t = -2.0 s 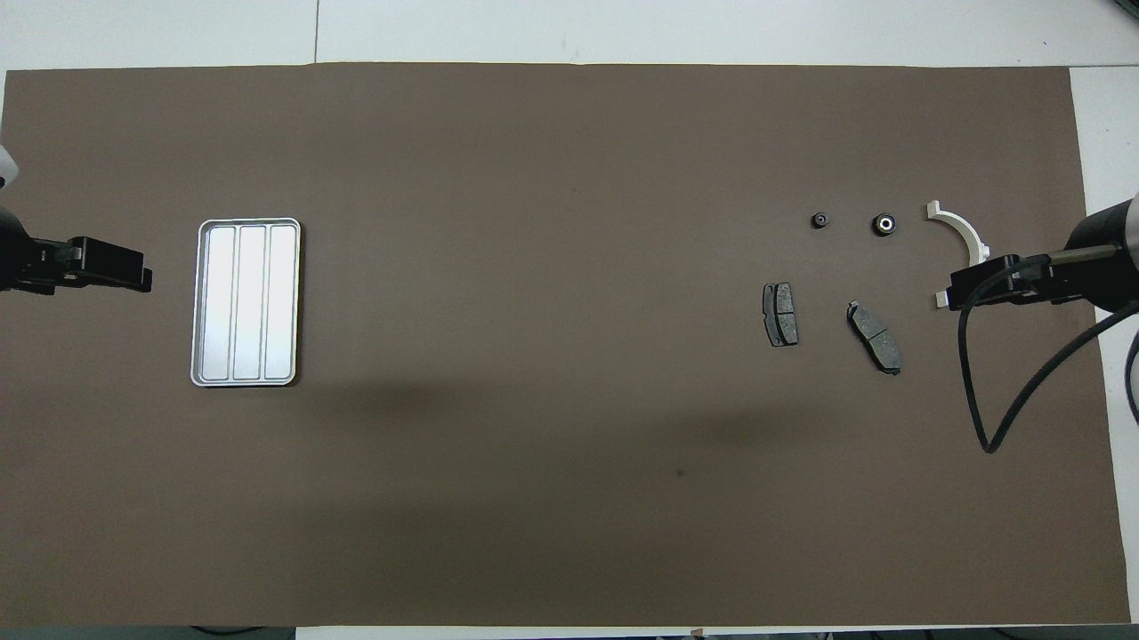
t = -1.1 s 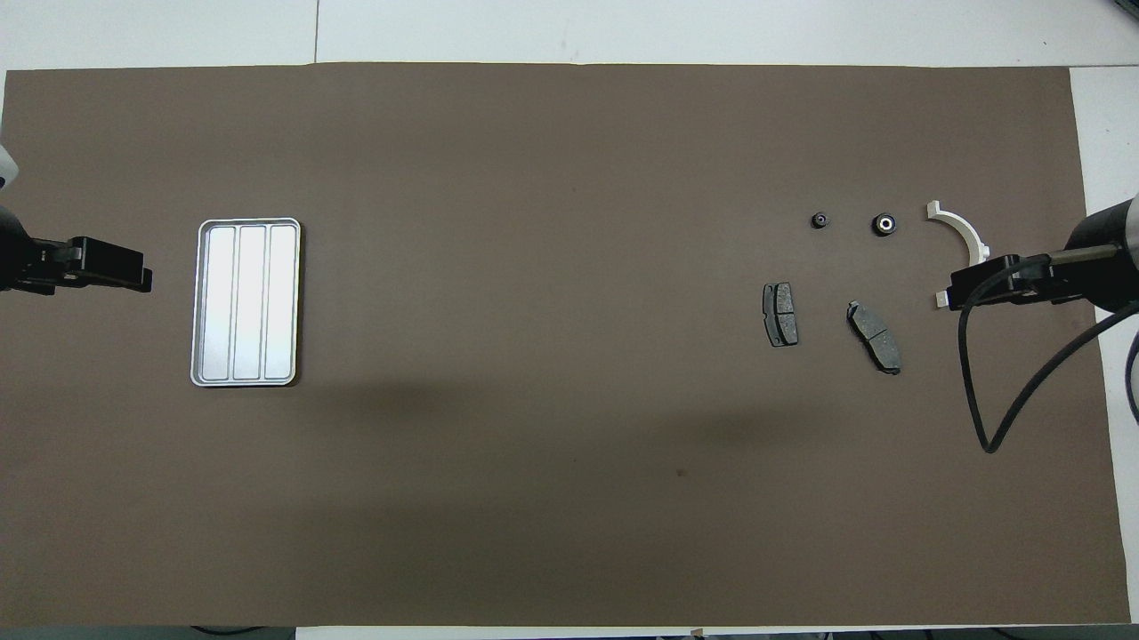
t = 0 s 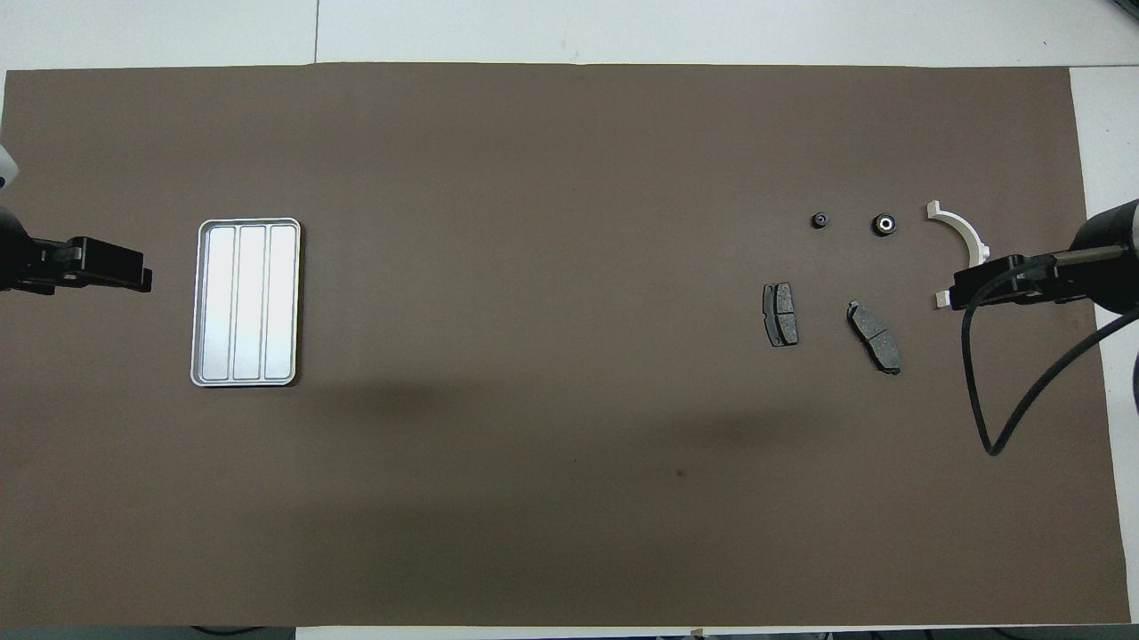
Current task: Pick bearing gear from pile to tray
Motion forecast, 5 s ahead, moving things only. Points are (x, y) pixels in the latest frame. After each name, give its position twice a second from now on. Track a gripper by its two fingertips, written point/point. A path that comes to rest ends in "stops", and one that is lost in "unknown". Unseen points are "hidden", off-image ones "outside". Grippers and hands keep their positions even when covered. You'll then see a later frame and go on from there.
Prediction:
robot's right gripper: (1054, 292)/(957, 298) (1060, 292)/(963, 297) (1069, 284)/(972, 288) (1073, 284)/(976, 288) (1057, 278)/(961, 276) (993, 271)/(907, 260) (939, 257)/(863, 243) (905, 247)/(837, 230) (889, 245)/(825, 224) (869, 232)/(810, 209) (856, 233)/(800, 211)

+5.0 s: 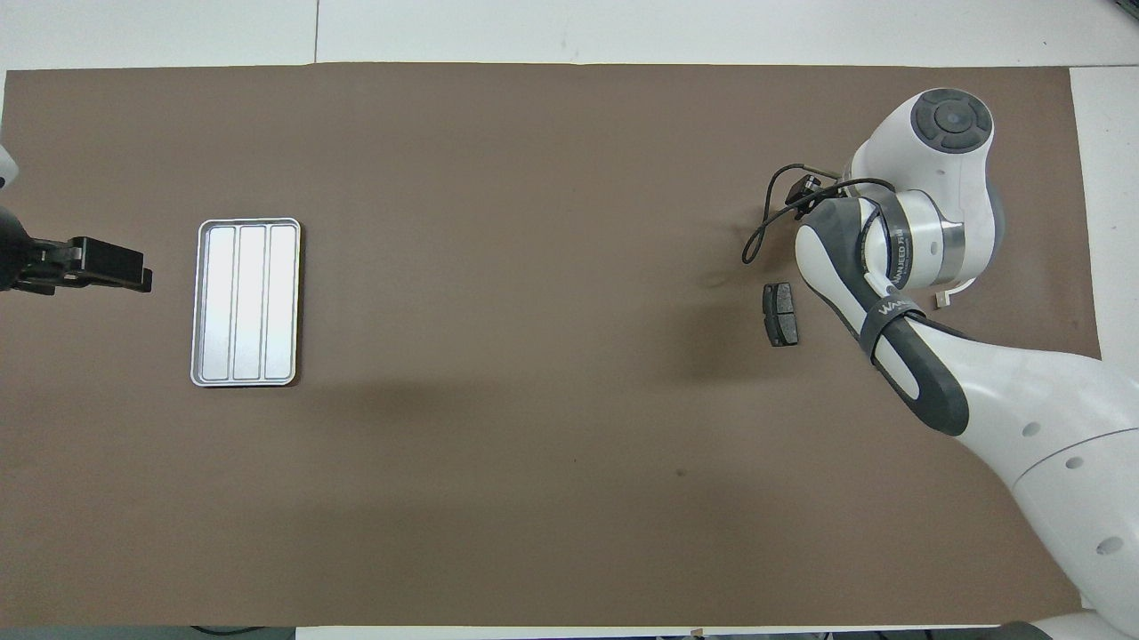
robot's right gripper: (856, 235)/(800, 212) (848, 223)/(802, 204) (834, 221)/(793, 203) (832, 220)/(792, 202) (834, 228)/(794, 210) (828, 224)/(798, 211) (819, 220)/(805, 214) (830, 220)/(816, 215) (826, 222)/(809, 218) (720, 251)/(702, 243) (640, 273)/(624, 264)

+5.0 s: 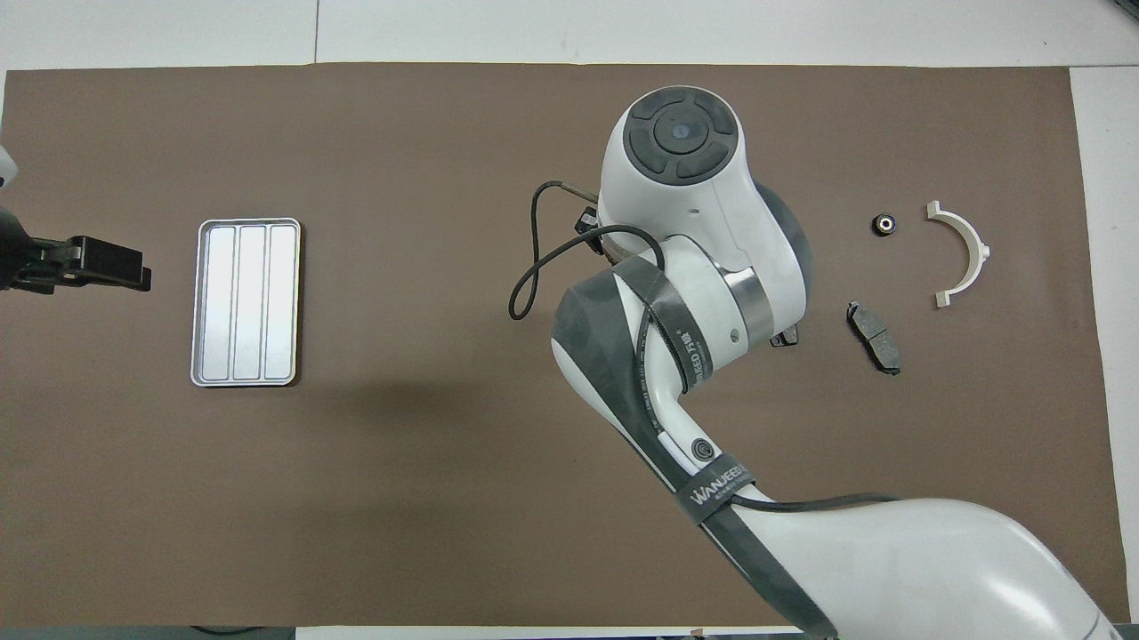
robot's left gripper: (139, 278)/(47, 282) (107, 257)/(15, 265) (108, 255)/(18, 264) (123, 276)/(36, 285) (138, 283)/(53, 291) (138, 276)/(53, 290) (165, 282)/(81, 294) (341, 277)/(263, 292) (448, 288)/(376, 301) (536, 295)/(471, 310) (563, 309)/(500, 324)
robot's right gripper: (636, 274)/(620, 265) (572, 294)/(557, 287) (549, 311)/(533, 306) (554, 335)/(539, 332) (557, 335)/(536, 331) (586, 324)/(525, 309) (663, 261)/(597, 242) (788, 219)/(713, 212) (904, 198)/(829, 194) (944, 201)/(872, 195) (938, 199)/(870, 192)

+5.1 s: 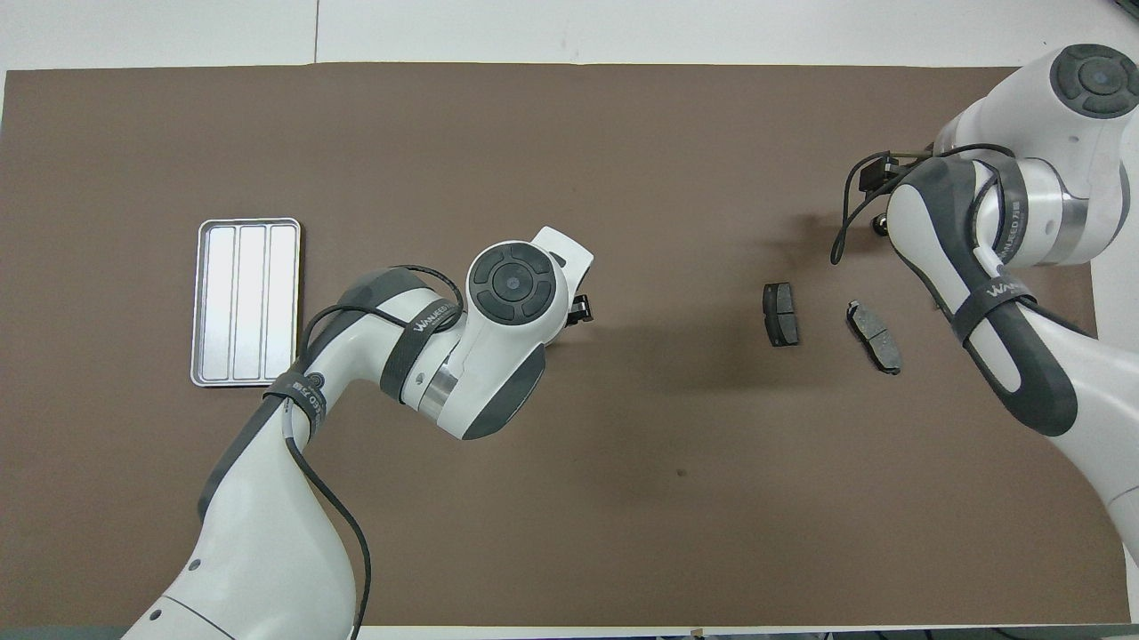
small black bearing gear: hidden hidden hidden hidden hidden hidden hidden hidden (132, 260) (192, 286) (225, 314)
robot's left gripper: (565, 315)/(503, 329) (570, 325)/(510, 337) (579, 338)/(519, 348) (577, 335)/(517, 346) (566, 329)/(516, 339) (547, 330)/(532, 333) (512, 287)/(496, 292) (279, 237)/(259, 240) (127, 259)/(108, 258) (193, 291)/(176, 290) (224, 314)/(208, 313)
robot's right gripper: (936, 201)/(870, 194) (918, 211)/(855, 199) (913, 214)/(852, 199) (912, 219)/(853, 203) (906, 223)/(852, 206) (904, 230)/(855, 215) (887, 226)/(865, 219) (887, 229)/(865, 222) (897, 227)/(874, 220) (905, 230)/(878, 223) (897, 245)/(865, 241)

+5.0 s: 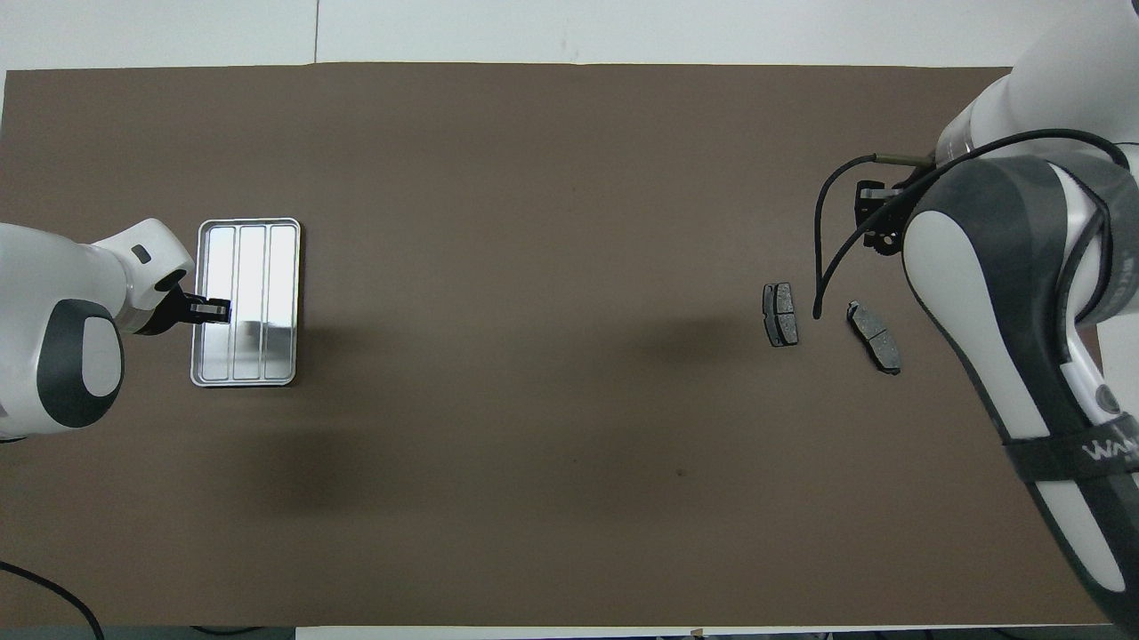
small black bearing gear: (224, 313) (239, 328) (247, 337) (249, 341) (246, 343) (244, 343) (244, 343) (244, 343) (244, 343) hidden (244, 343)
robot's left gripper: (223, 313)/(207, 312) (239, 328)/(224, 327) (244, 337)/(229, 336) (247, 340)/(232, 339) (262, 334)/(205, 331) (272, 317)/(208, 314) (278, 316)/(215, 314) (278, 316)/(215, 314) (288, 314)/(224, 315) (428, 321)/(364, 329) (528, 368)/(465, 379)
robot's right gripper: (899, 245)/(867, 240) (776, 279)/(745, 270) (652, 327)/(622, 317) (583, 338)/(557, 329) (572, 349)/(548, 342) (549, 362)/(527, 354) (550, 358)/(528, 351) (555, 357)/(528, 347) (596, 322)/(536, 295) (683, 277)/(609, 254) (880, 227)/(793, 223)

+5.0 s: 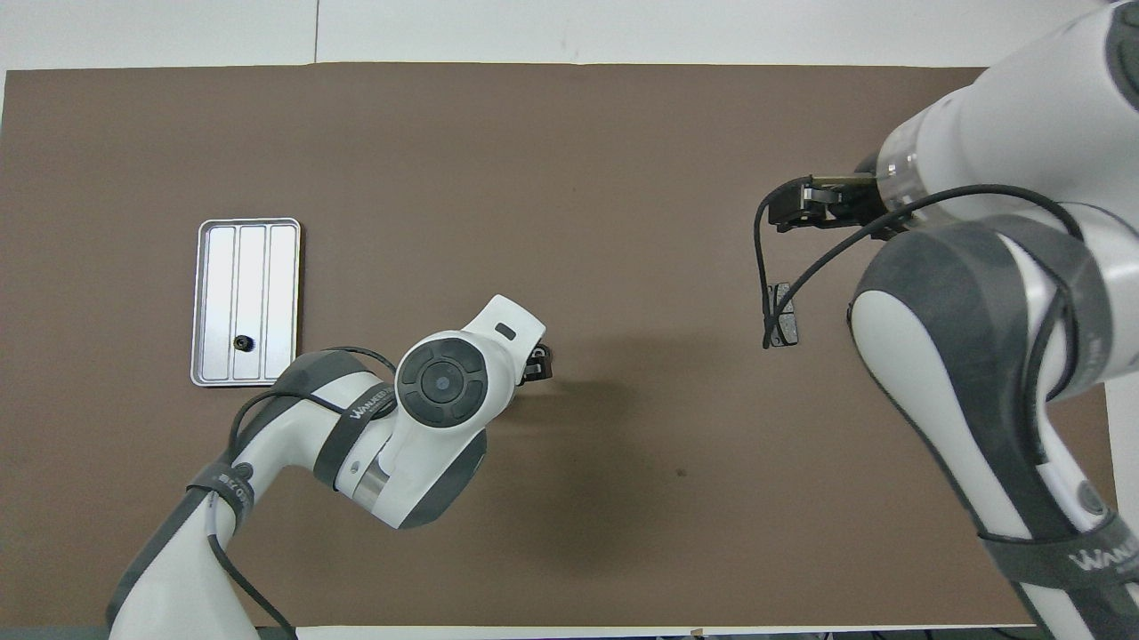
black bearing gear with silver centre: hidden hidden hidden hidden hidden hidden hidden hidden (307, 238) (184, 240) (208, 253)
robot's left gripper: (525, 366)/(461, 377) (562, 356)/(500, 367) (568, 352)/(507, 363) (563, 348)/(503, 359) (561, 345)/(505, 355) (556, 345)/(511, 353) (547, 342)/(525, 346) (493, 273)/(469, 279) (302, 225)/(274, 227) (184, 235)/(158, 235) (231, 250)/(207, 249)
robot's right gripper: (871, 228)/(784, 223) (1025, 210)/(935, 217) (1046, 213)/(955, 219) (1050, 213)/(959, 219) (1040, 216)/(949, 223) (1072, 239)/(972, 249) (1088, 254)/(987, 263) (1082, 262)/(983, 270) stops

